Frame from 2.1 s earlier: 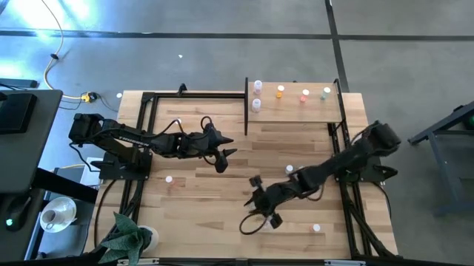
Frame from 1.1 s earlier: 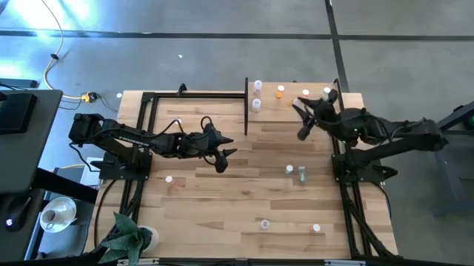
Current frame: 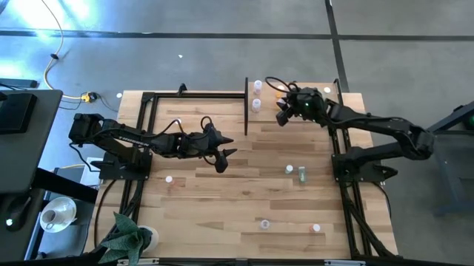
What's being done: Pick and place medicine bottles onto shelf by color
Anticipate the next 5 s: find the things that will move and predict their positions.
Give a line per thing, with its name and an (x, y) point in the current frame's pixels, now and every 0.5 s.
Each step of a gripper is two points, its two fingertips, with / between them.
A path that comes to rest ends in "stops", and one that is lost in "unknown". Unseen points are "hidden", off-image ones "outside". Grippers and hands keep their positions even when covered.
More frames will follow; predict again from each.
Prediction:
robot's right gripper: (277, 103)/(280, 100) (277, 103)/(280, 100) (277, 102)/(282, 98) (277, 102)/(281, 97) (268, 106)/(271, 98) (251, 113)/(254, 106) (249, 115)/(253, 109) (251, 110)/(255, 104) (254, 113)/(257, 107) (275, 140)/(276, 132) (288, 165)/(288, 158)

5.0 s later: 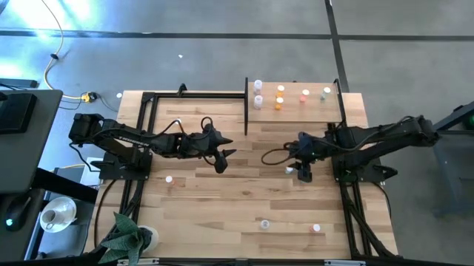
green medicine bottle: (289, 170) (289, 170) (289, 170) (289, 170) (288, 170) (287, 189) (287, 189) (287, 189) (285, 189) stops
robot's right gripper: (288, 166)/(289, 158) (296, 171)/(297, 164) (291, 172)/(292, 165) (289, 171)/(290, 164) (286, 172)/(287, 165) (287, 174)/(288, 167) (289, 173)/(292, 166) (296, 173)/(300, 168) (286, 191)/(290, 186) stops

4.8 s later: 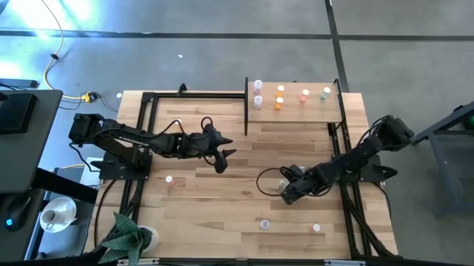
green medicine bottle: (284, 187) (284, 184) (277, 180) (270, 176) (264, 177) (260, 178) (258, 177) (257, 176) (256, 174) stops
robot's left gripper: (233, 142)/(236, 150) (233, 142)/(236, 150) (234, 142)/(237, 150) (254, 155)/(254, 164) (261, 169)/(259, 179) (261, 174)/(260, 185) (261, 172)/(260, 183) (261, 174)/(261, 180) (261, 174)/(261, 180) (259, 166)/(260, 171) (257, 170)/(257, 175)
robot's right gripper: (287, 190)/(292, 186) (288, 189)/(290, 186) (276, 180)/(277, 176) (269, 177)/(269, 171) (266, 182)/(265, 176) (262, 184)/(261, 178) (258, 181)/(257, 176) (258, 181)/(257, 176) (258, 181)/(258, 172) (274, 174)/(275, 165) (276, 176)/(276, 165)

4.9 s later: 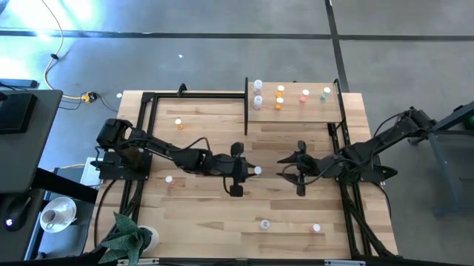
green medicine bottle: (257, 171) (257, 174) (258, 176) (260, 173) (260, 173) (260, 172) (263, 168) (276, 145) (299, 117) (325, 107) (329, 107)
robot's left gripper: (257, 169)/(257, 173) (258, 175)/(257, 180) (259, 174)/(258, 179) (260, 171)/(260, 176) (260, 171)/(260, 176) (260, 168)/(260, 176) (259, 165)/(259, 178) (251, 161)/(252, 173) stops
robot's right gripper: (276, 173)/(277, 163) (265, 181)/(265, 171) (259, 180)/(259, 169) (258, 179)/(257, 169) (258, 177)/(257, 170) (258, 176)/(257, 170) (258, 174)/(258, 168) (269, 153)/(271, 147) (297, 117)/(301, 112) (322, 105)/(327, 103) (326, 104)/(331, 104)

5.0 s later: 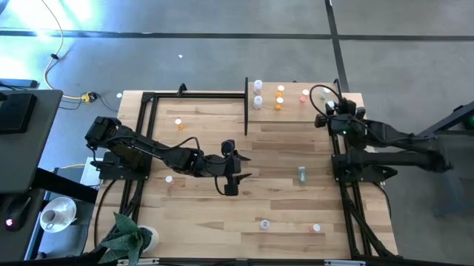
robot's left gripper: (250, 160)/(251, 173) (250, 160)/(251, 173) (250, 160)/(251, 173) (250, 161)/(251, 173) (250, 161)/(251, 173) (250, 160)/(251, 173) (241, 157)/(242, 170) (208, 151)/(213, 163) (192, 162)/(198, 172) (180, 176)/(186, 186) (172, 180)/(179, 189)
robot's right gripper: (326, 104)/(331, 104) (326, 104)/(331, 103) (323, 102)/(328, 101) (322, 102)/(329, 102) (322, 102)/(331, 102) (323, 102)/(332, 102) (317, 105)/(324, 103) (305, 114)/(309, 110) (292, 139)/(293, 131) (282, 150)/(285, 142) (280, 151)/(283, 143)

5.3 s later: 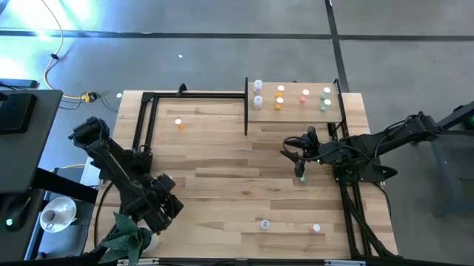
pink medicine bottle: (170, 181) (170, 181) (170, 181) (170, 181) (171, 182) (173, 183) (193, 194) hidden hidden hidden hidden
robot's left gripper: (166, 188)/(174, 195) (166, 188)/(175, 194) (166, 184)/(175, 189) (166, 179)/(176, 183) (170, 181)/(174, 183) (171, 184)/(175, 186) (188, 192)/(191, 196) (210, 201)/(211, 205) (225, 192)/(225, 197) (242, 178)/(242, 182) (245, 173)/(245, 177)
robot's right gripper: (280, 151)/(284, 143) (280, 151)/(284, 143) (280, 151)/(284, 143) (280, 151)/(284, 143) (280, 151)/(284, 143) (280, 151)/(284, 143) (275, 159)/(277, 150) (268, 175)/(267, 165) (261, 181)/(259, 172) stops

